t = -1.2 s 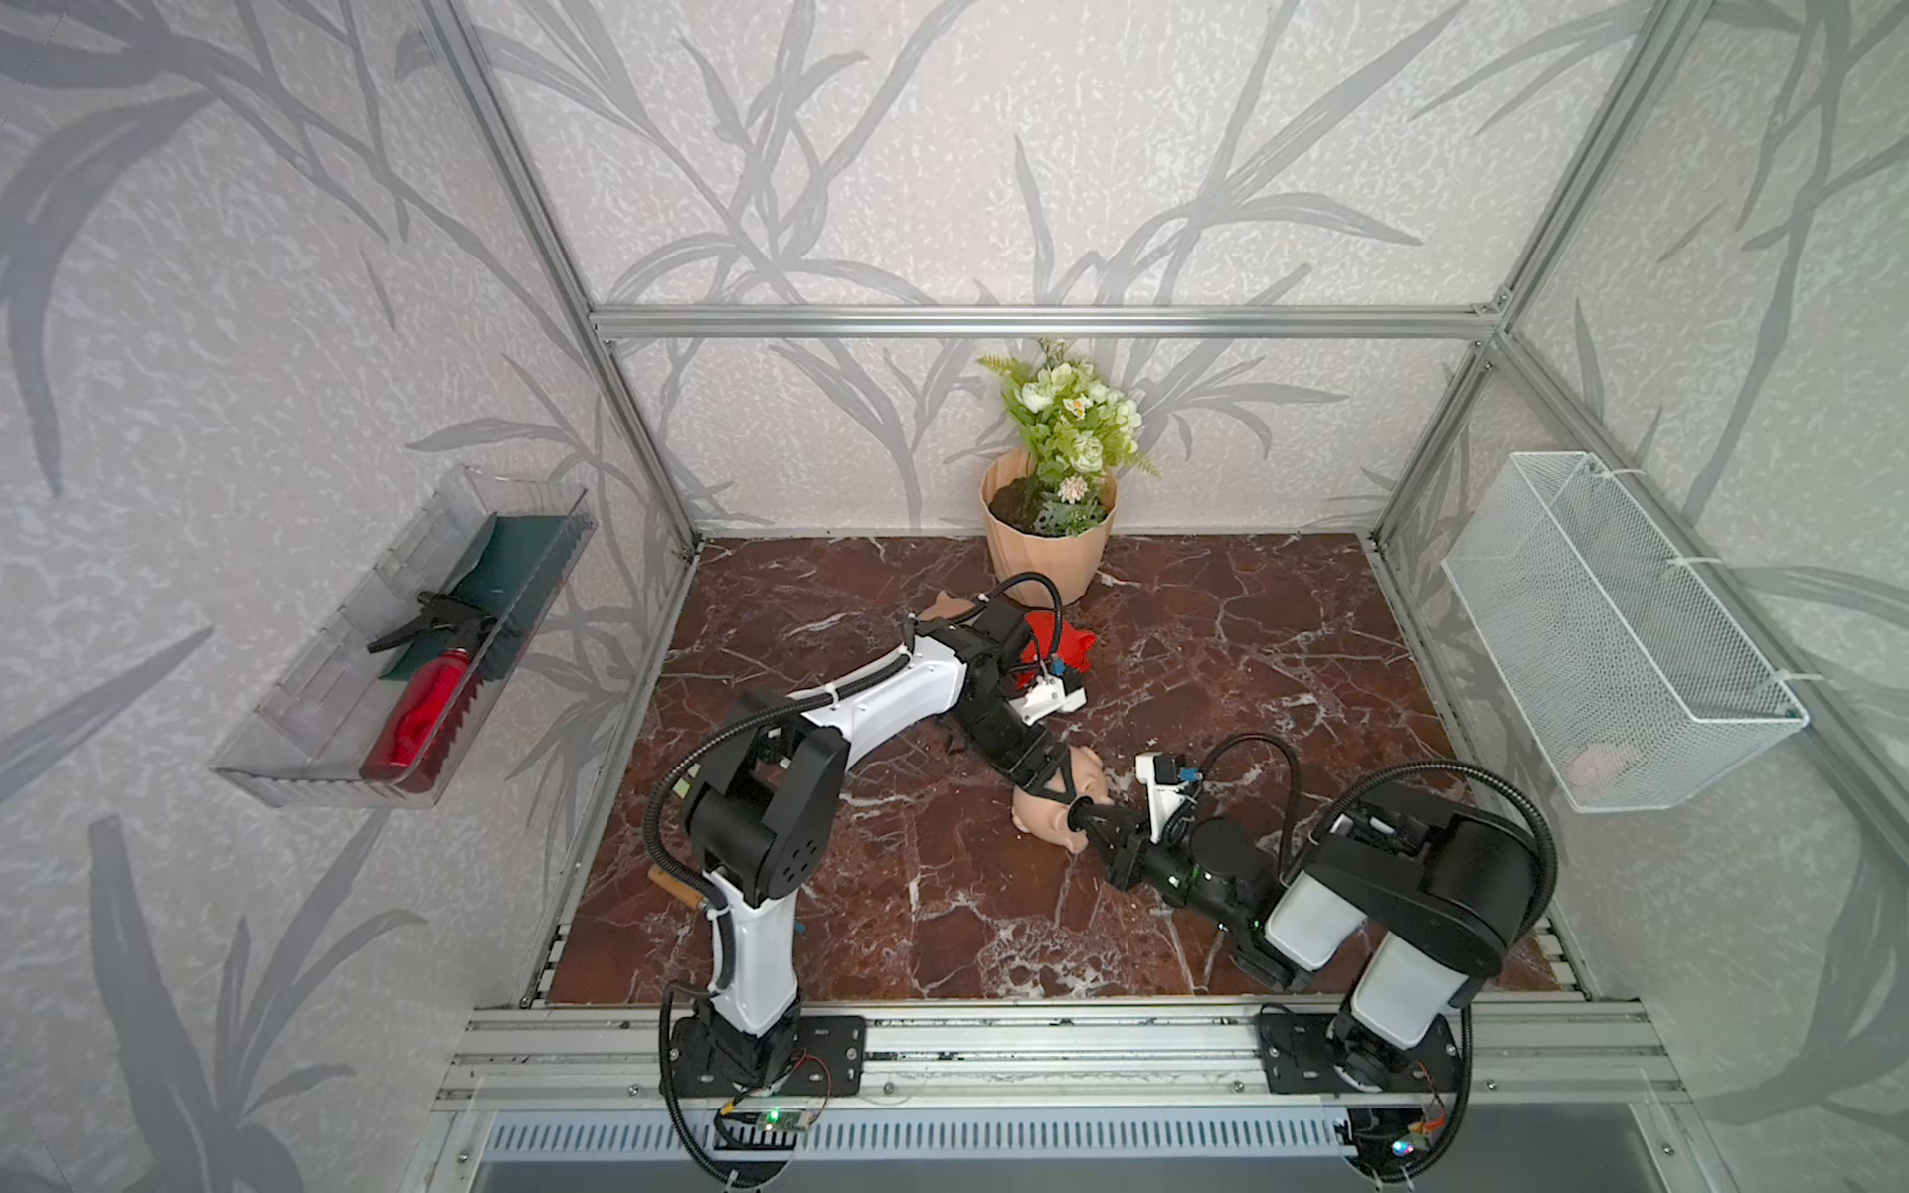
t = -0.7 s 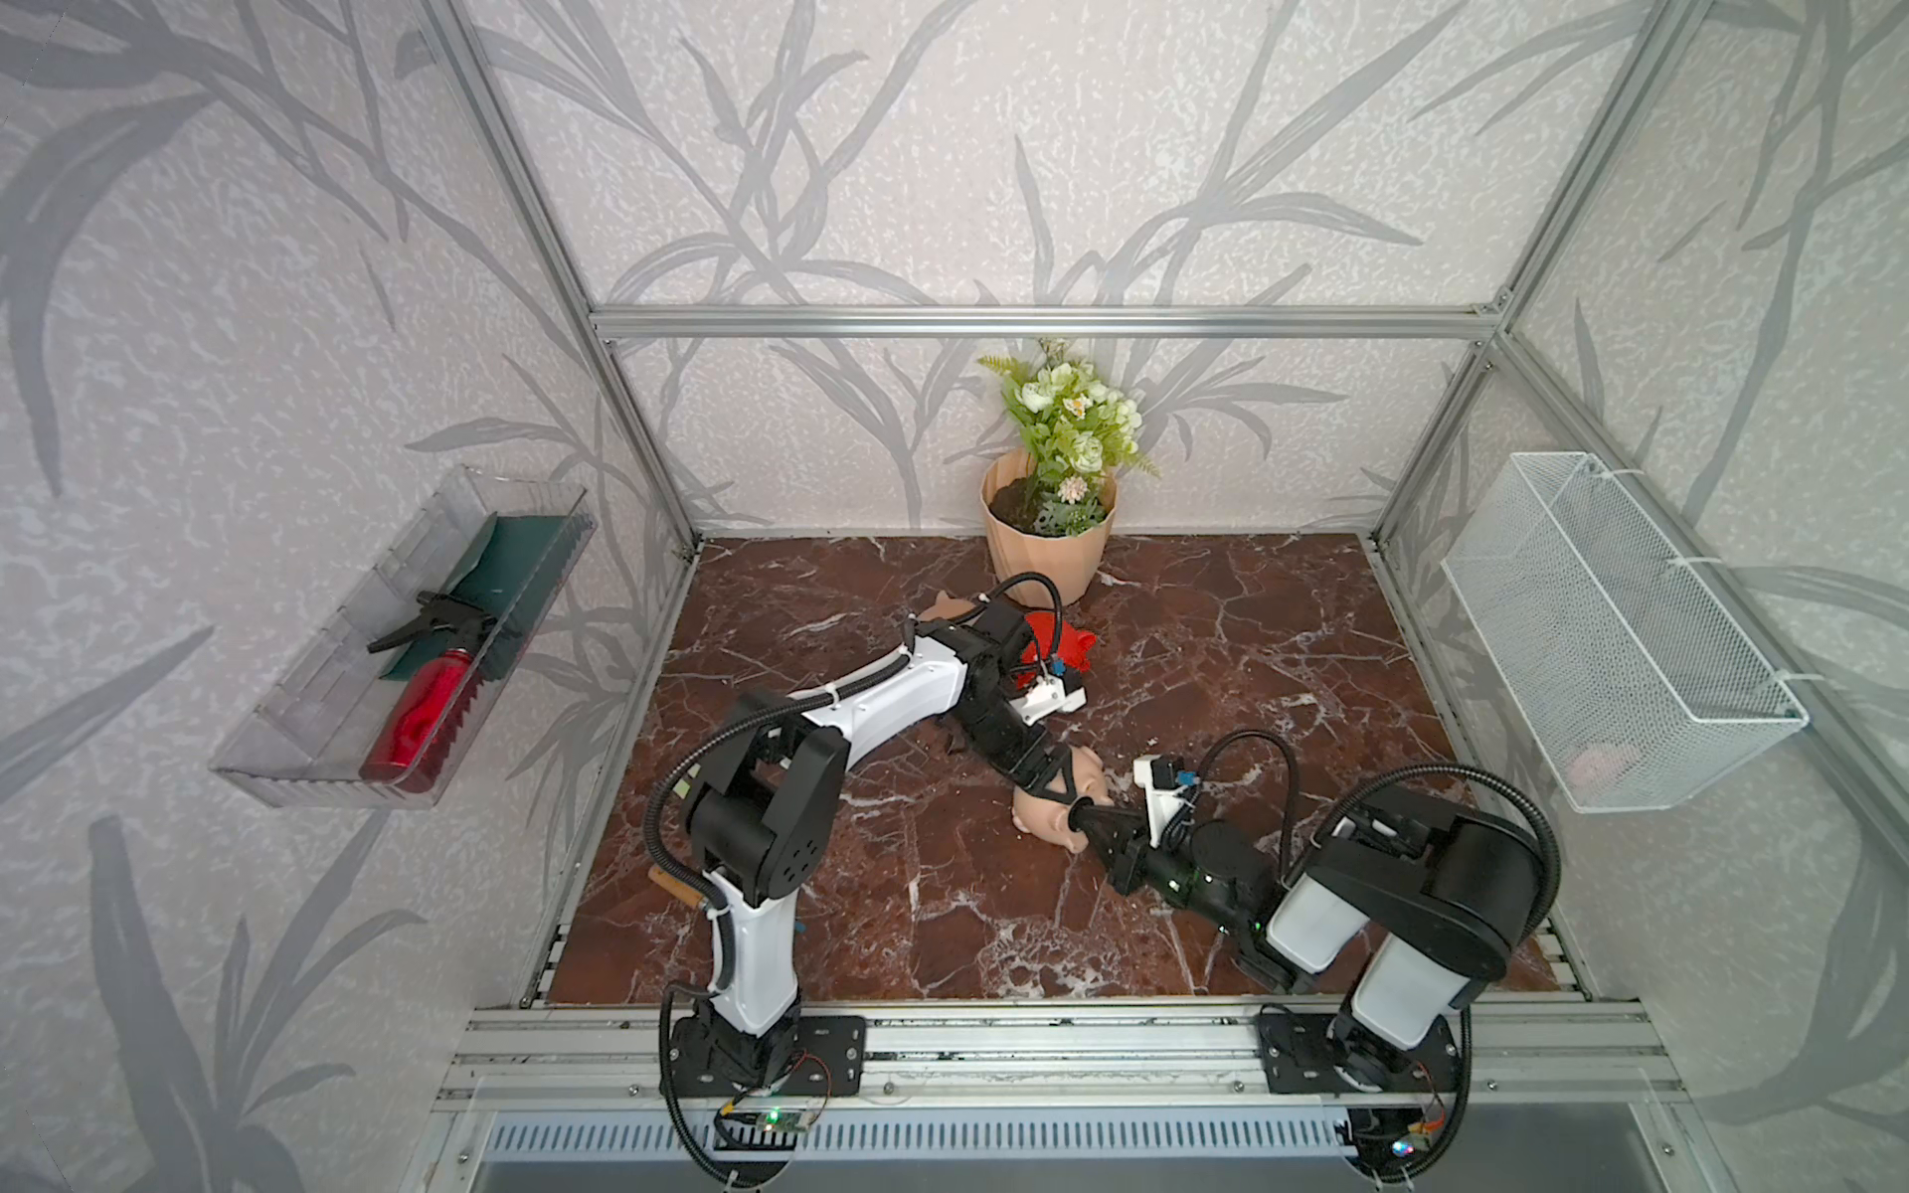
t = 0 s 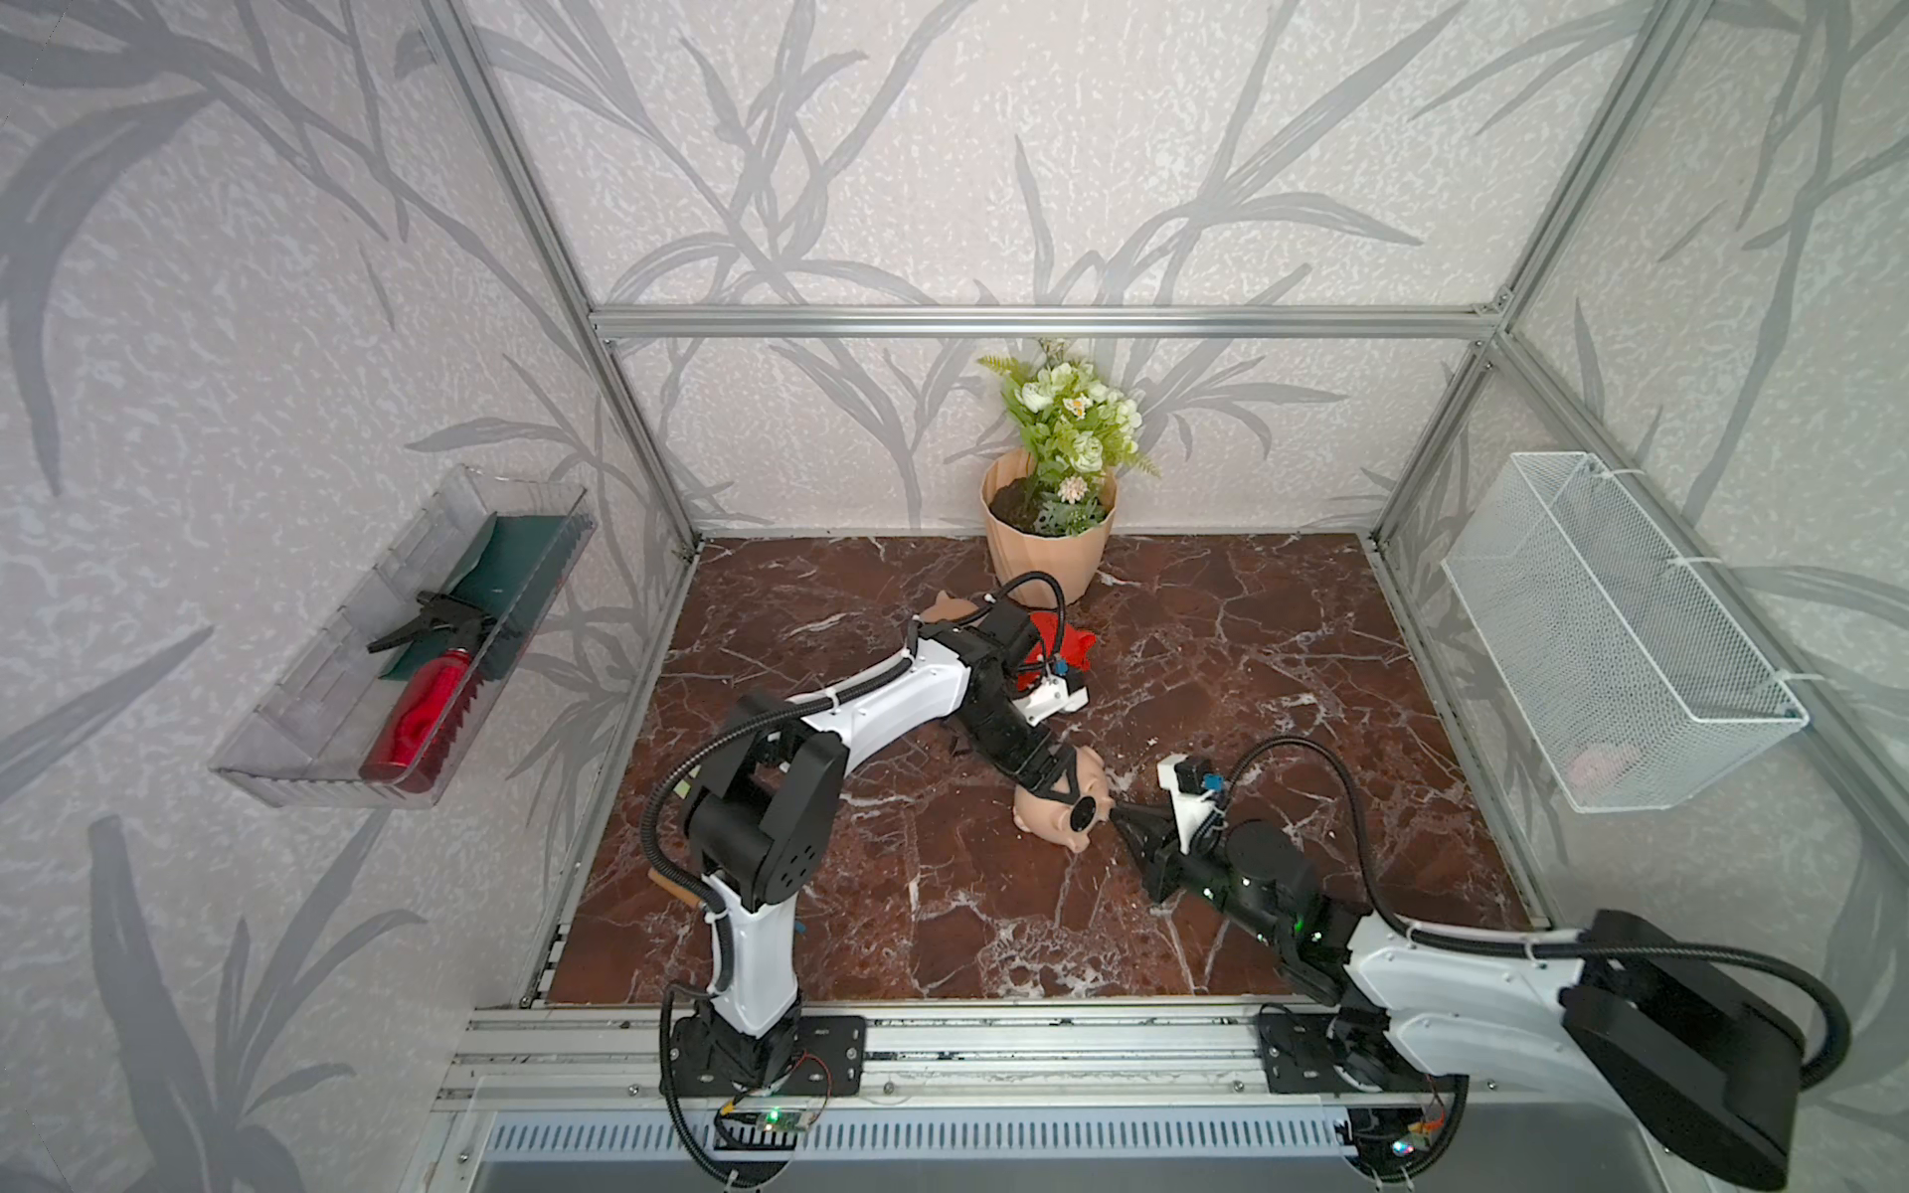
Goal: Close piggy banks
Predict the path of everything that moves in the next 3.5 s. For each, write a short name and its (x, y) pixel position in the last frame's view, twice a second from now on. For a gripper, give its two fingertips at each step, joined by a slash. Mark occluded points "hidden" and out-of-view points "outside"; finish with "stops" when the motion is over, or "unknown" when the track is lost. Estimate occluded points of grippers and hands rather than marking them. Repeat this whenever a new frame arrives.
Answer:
left gripper: (1053, 802)/(1080, 781) (949, 774)/(1005, 757) (844, 747)/(931, 732) (740, 719)/(856, 707) (719, 725)/(823, 707) stops
right gripper: (1113, 820)/(1122, 805) (1157, 791)/(1164, 768) (1202, 763)/(1207, 732) (1247, 734)/(1250, 695) (1247, 752)/(1253, 716) (1229, 749)/(1231, 711) stops

